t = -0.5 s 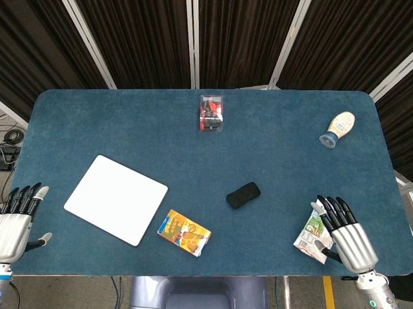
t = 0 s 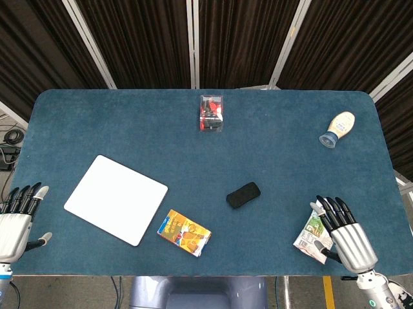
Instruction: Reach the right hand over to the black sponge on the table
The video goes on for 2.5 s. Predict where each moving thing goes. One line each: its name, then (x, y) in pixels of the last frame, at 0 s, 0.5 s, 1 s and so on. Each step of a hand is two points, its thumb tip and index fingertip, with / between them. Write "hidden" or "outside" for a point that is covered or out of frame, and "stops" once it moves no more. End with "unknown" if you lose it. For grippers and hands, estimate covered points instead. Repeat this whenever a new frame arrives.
right hand: (316, 242)/(311, 203) (304, 239)/(299, 200) (286, 219)/(275, 196) (269, 215)/(256, 197) (260, 218)/(248, 198) (258, 218)/(245, 199)

